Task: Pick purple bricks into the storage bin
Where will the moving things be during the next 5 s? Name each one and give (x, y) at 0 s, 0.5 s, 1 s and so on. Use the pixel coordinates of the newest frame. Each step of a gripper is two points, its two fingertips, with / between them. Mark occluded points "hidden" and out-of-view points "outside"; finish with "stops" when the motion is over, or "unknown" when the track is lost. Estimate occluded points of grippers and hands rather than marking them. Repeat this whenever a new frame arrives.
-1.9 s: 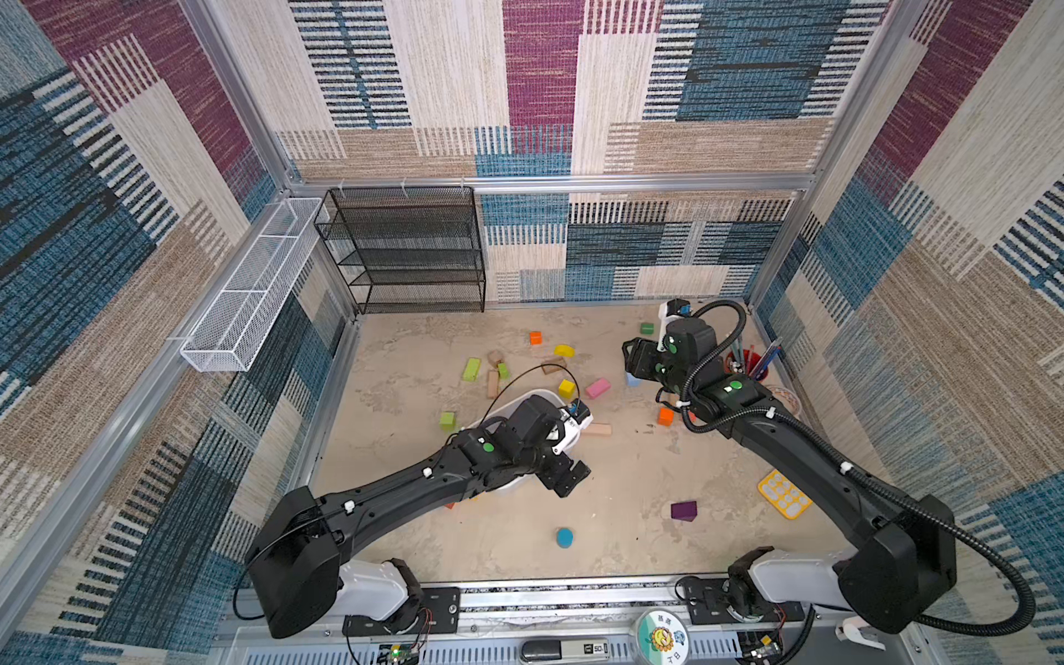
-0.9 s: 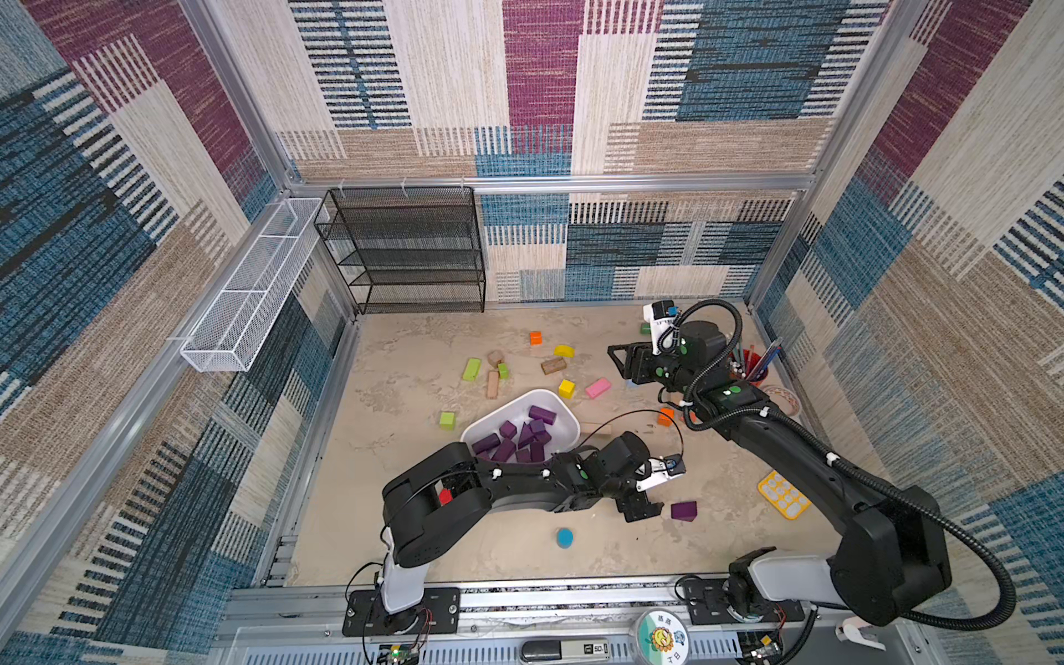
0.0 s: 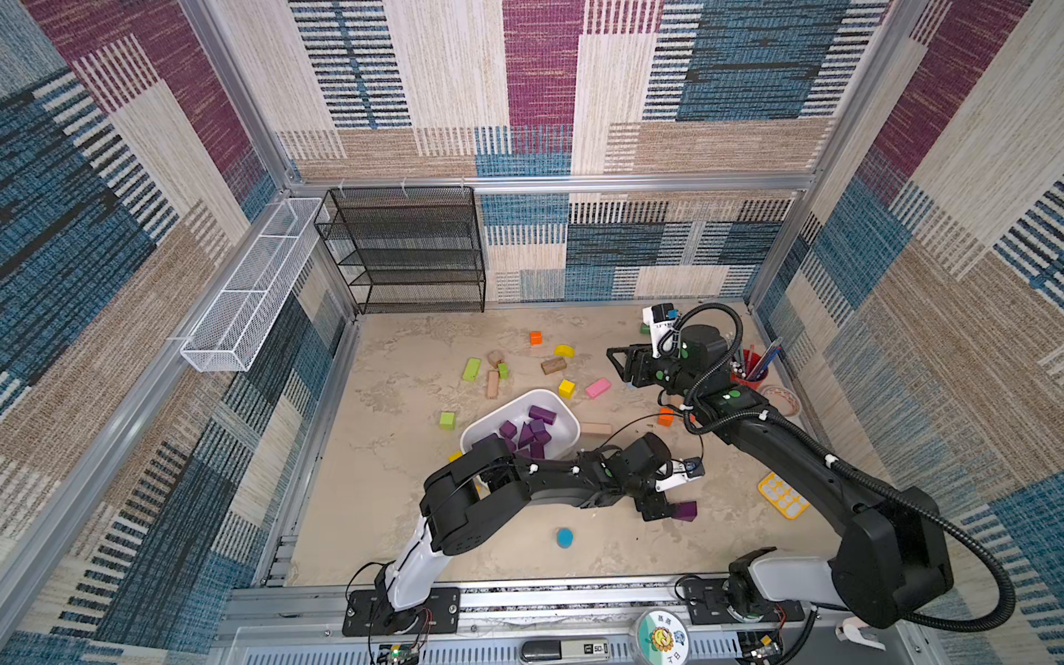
robot's left gripper: (666, 462)/(678, 506) (666, 460)/(678, 504) (664, 468)/(674, 511) (680, 488)/(686, 533) (691, 495)/(695, 534) (692, 509)/(695, 531) (691, 508)/(693, 523) (676, 494)/(680, 510) (658, 489)/(663, 504) (627, 486)/(633, 501) (595, 458)/(605, 470)

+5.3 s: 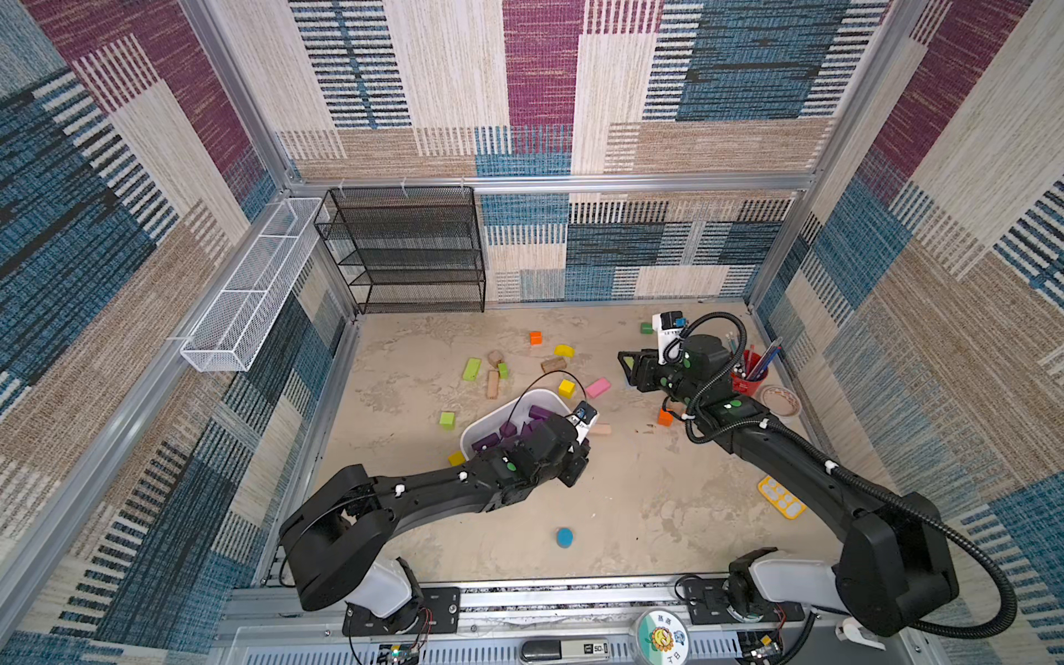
robot's left gripper: (577, 440)/(588, 449) (538, 426)/(551, 432) (508, 425)/(521, 427) (510, 421)/(524, 423) (514, 420)/(527, 421) (506, 422)/(526, 424) (489, 413)/(528, 415) (477, 407)/(521, 411) (446, 399)/(494, 404) (412, 397)/(464, 403) (383, 408)/(433, 404)
robot's right gripper: (619, 355)/(641, 353) (614, 360)/(634, 357) (609, 363)/(629, 360) (601, 369)/(619, 365) (598, 372)/(615, 368) (598, 372)/(616, 367) (600, 370)/(619, 365) (602, 369)/(625, 364) (605, 360)/(640, 353) (631, 371)/(671, 364) (649, 403)/(691, 392)

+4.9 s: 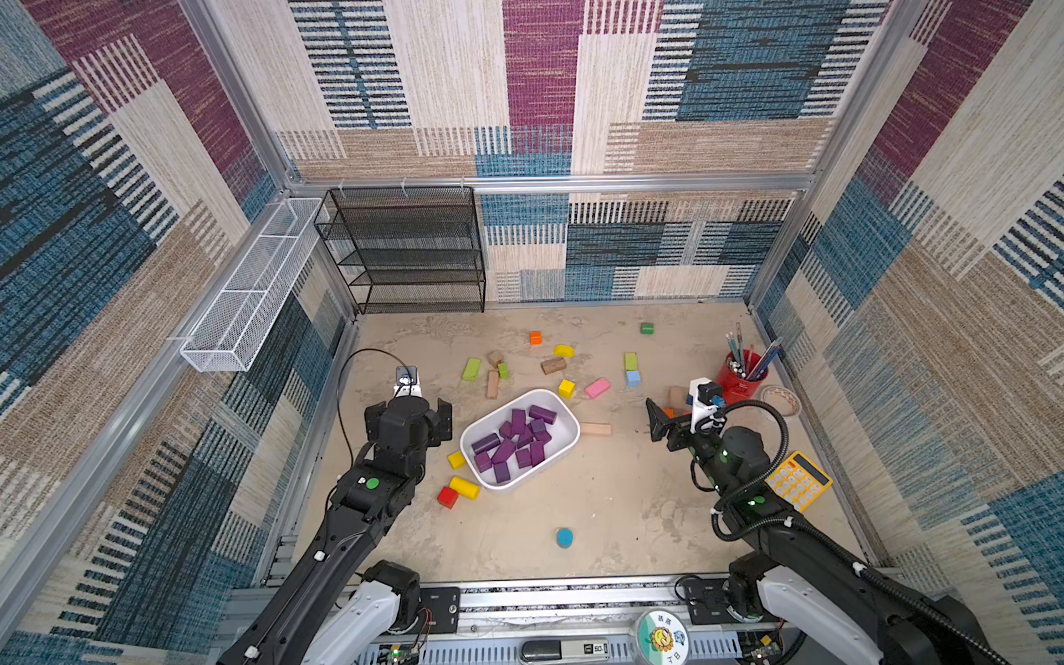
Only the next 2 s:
robot's right gripper: (648, 400)/(690, 390) (654, 402)/(699, 393) (672, 394)/(717, 390) (683, 392)/(726, 391) (687, 385)/(730, 385)

